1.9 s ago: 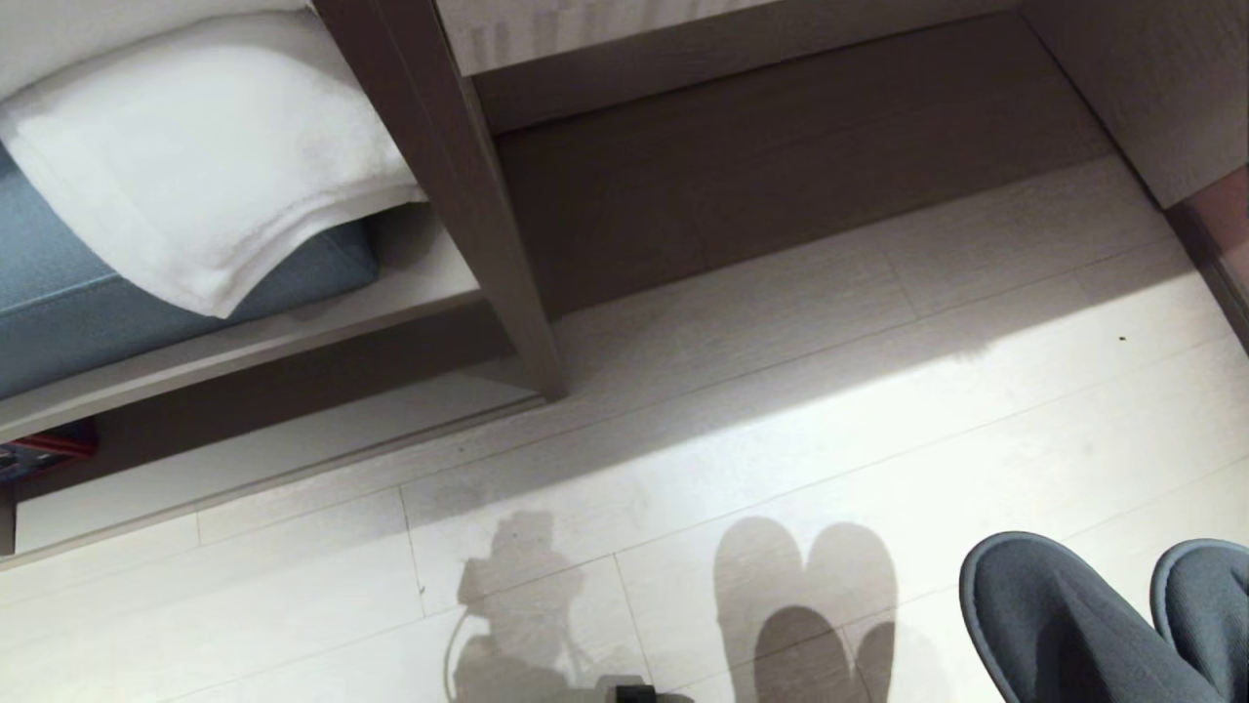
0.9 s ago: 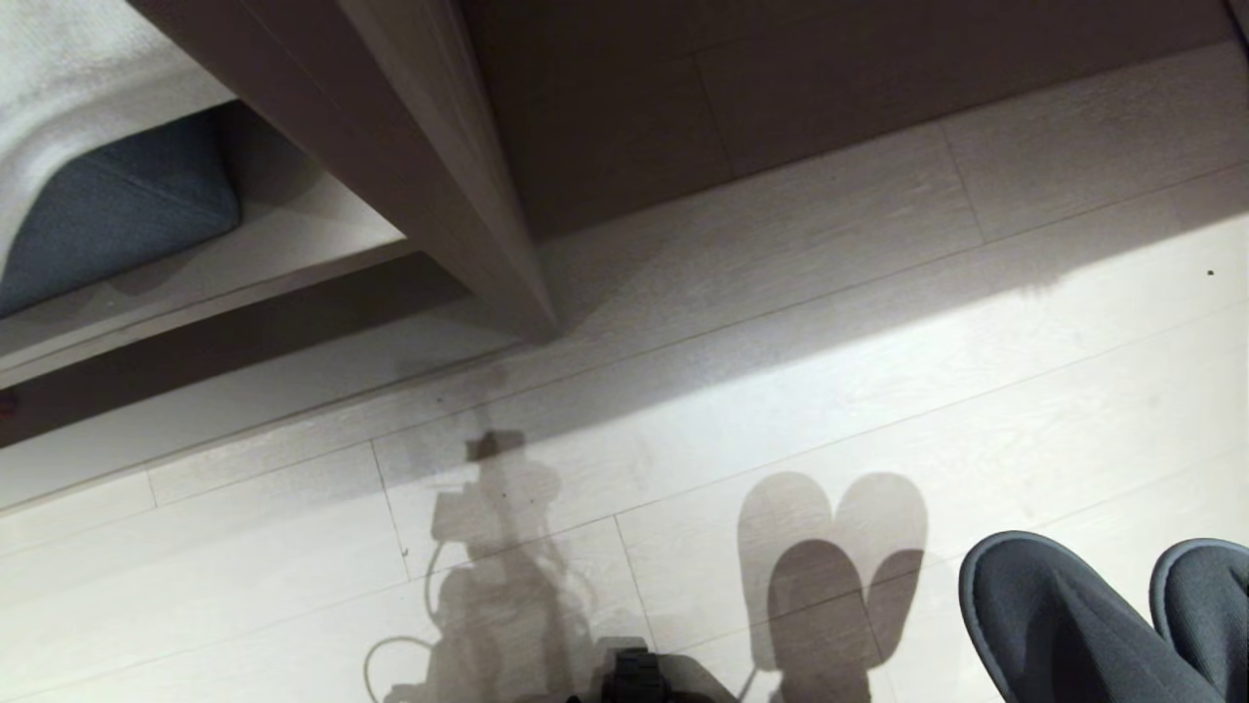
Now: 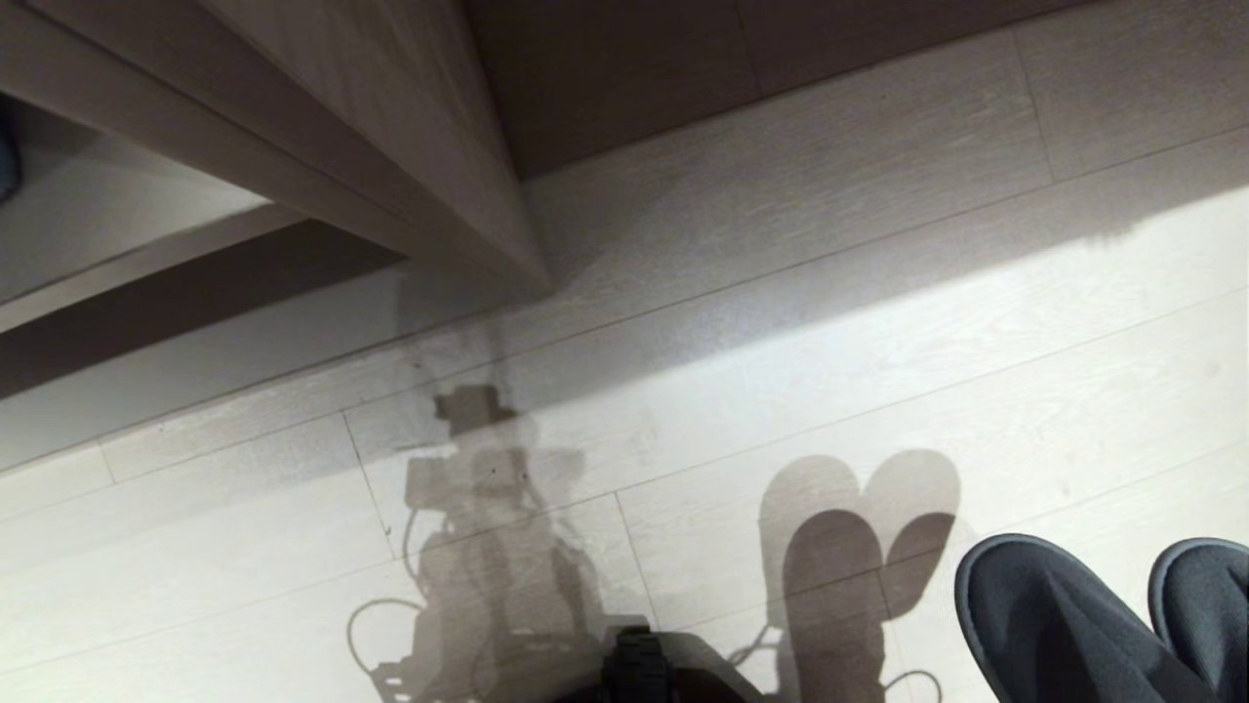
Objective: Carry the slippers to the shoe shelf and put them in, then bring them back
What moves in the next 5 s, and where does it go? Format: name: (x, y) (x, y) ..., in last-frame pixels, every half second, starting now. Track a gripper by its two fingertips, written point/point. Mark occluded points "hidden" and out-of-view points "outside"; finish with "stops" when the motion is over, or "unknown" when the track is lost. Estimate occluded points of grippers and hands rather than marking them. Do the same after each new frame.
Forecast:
dark gray slipper: (1087, 666) (1120, 646) (1106, 560) (1076, 434) (1026, 302) (957, 256) (903, 260) (884, 251) (873, 244) stops
dark gray slipper: (1226, 644) (1233, 608) (1221, 516) (1195, 402) (1152, 317) (1068, 301) (984, 302) (950, 297) (938, 292) stops
black robot gripper: outside outside outside (1122, 414)/(1146, 406) (1058, 296)/(1080, 290) (982, 275)/(1002, 271) (919, 280)/(938, 277) (897, 273)/(916, 272) (879, 273)/(920, 276) (859, 286)/(934, 292) (846, 312)/(930, 318)

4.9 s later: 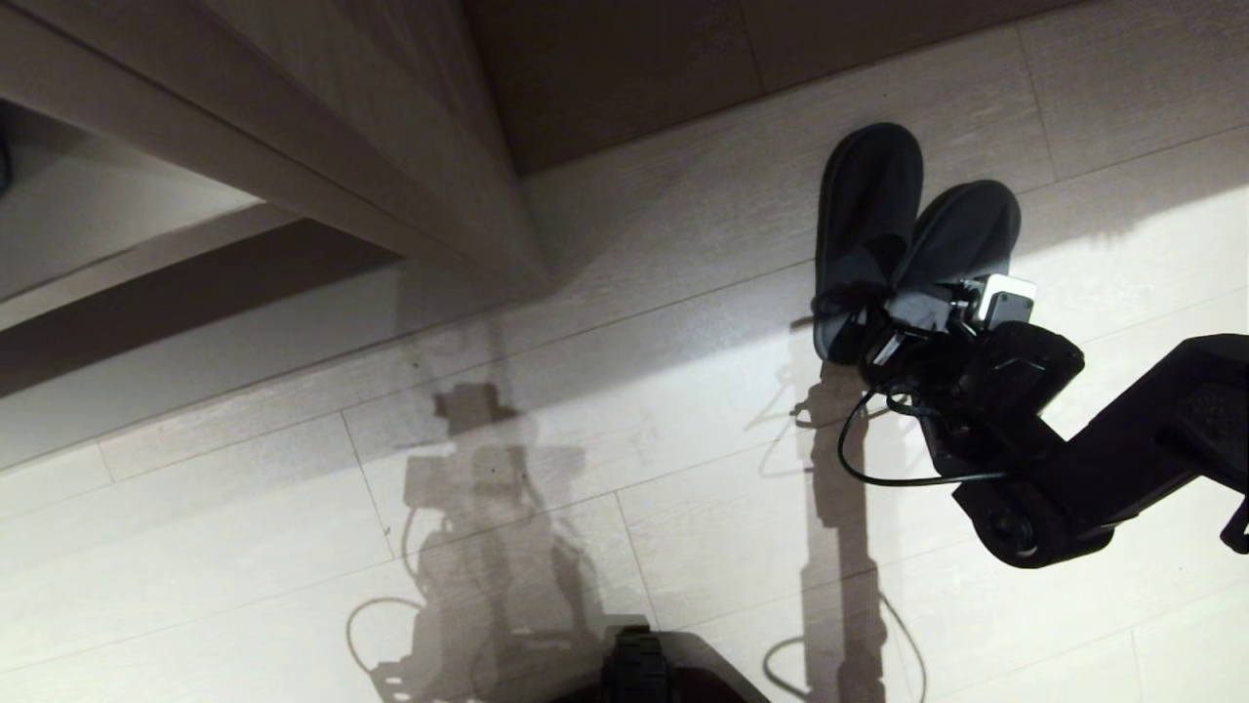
dark gray slipper: (866, 242) (866, 242) (866, 242) (866, 242) (866, 242) (866, 242) (865, 244) (845, 271) (821, 306) (800, 341) (783, 373)
dark gray slipper: (939, 287) (939, 287) (939, 287) (939, 287) (939, 287) (939, 287) (937, 289) (913, 310) (884, 341) (858, 371) (841, 400)
black robot gripper: (845, 309)/(929, 312) (851, 322)/(932, 333) (904, 350)/(921, 346) (1017, 353)/(1030, 346) outside outside outside outside outside outside outside

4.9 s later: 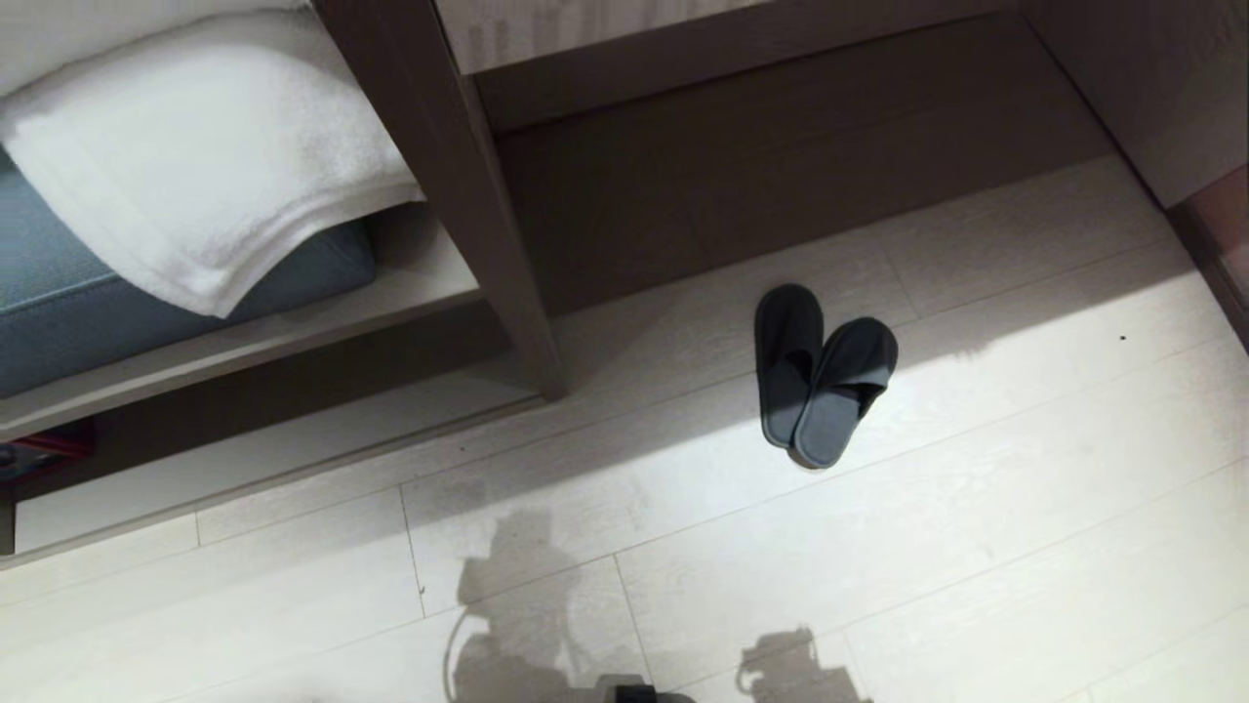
dark gray slipper: (786, 365) (775, 396) (765, 426) (757, 455) (751, 484) (748, 515) (744, 546) (743, 563) (742, 577) (771, 597) (833, 626)
dark gray slipper: (845, 392) (829, 420) (818, 449) (809, 478) (800, 506) (796, 535) (791, 564) (790, 580) (789, 594) (818, 616) (882, 646)

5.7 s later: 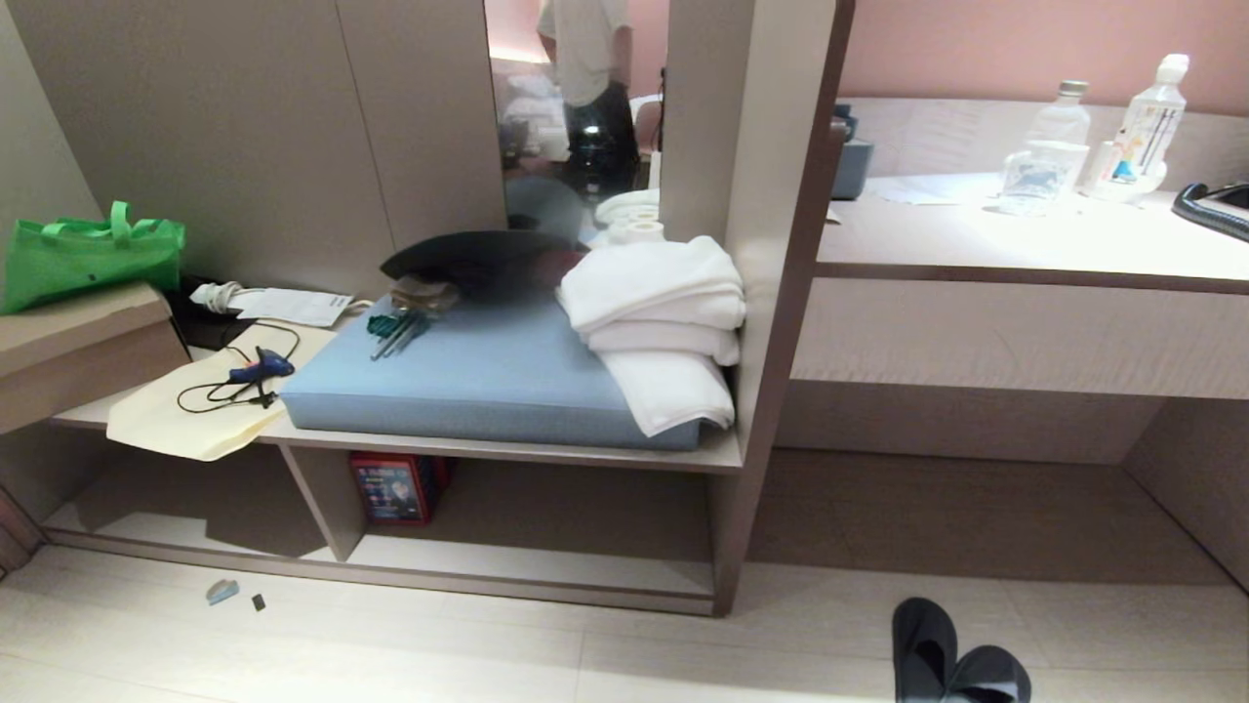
dark gray slipper: (925, 668) (919, 656) (899, 617) (879, 576) (859, 539) (844, 506) (839, 492) (853, 490) (887, 489) (914, 486) (933, 481)
dark gray slipper: (976, 691) (969, 684) (947, 651) (923, 603) (900, 562) (881, 528) (874, 511) (889, 510) (925, 507) (954, 504) (973, 500)

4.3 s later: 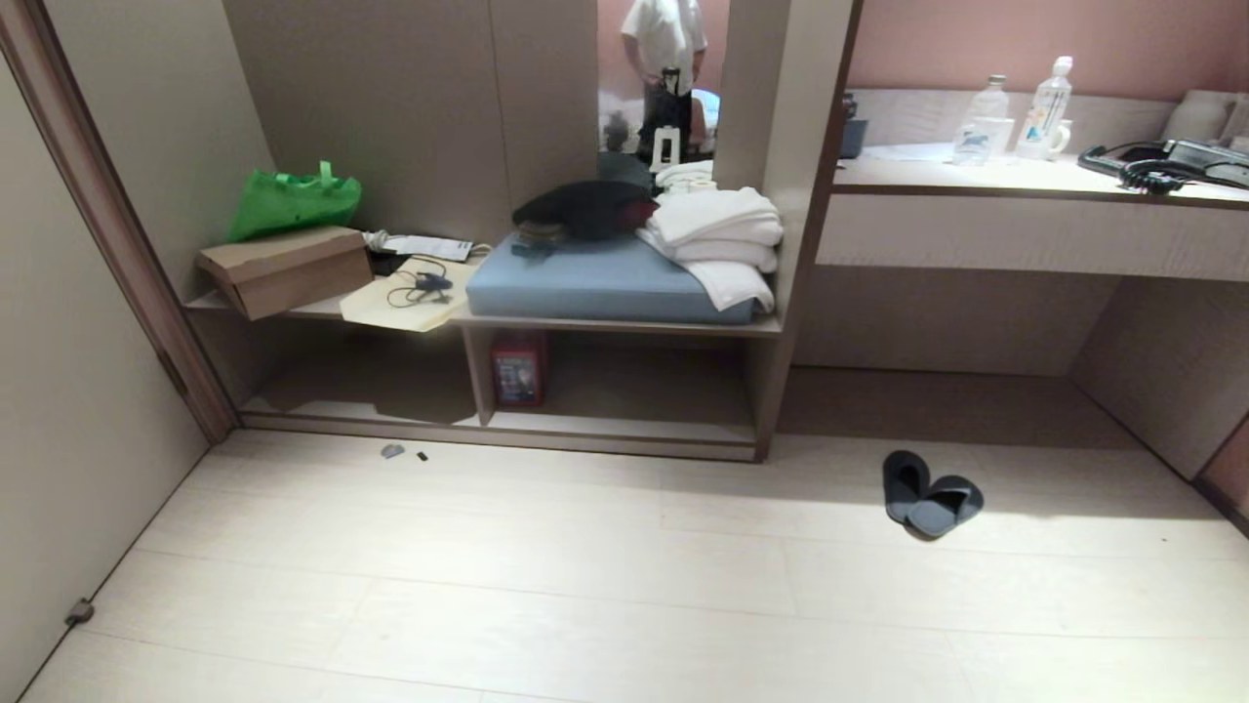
dark gray slipper: (906, 488) (924, 483) (943, 478) (943, 478) (930, 464) (913, 443) (896, 422) (883, 404) (877, 396) stops
dark gray slipper: (944, 506) (964, 502) (984, 498) (984, 498) (969, 481) (948, 457) (929, 435) (913, 415) (907, 408) stops

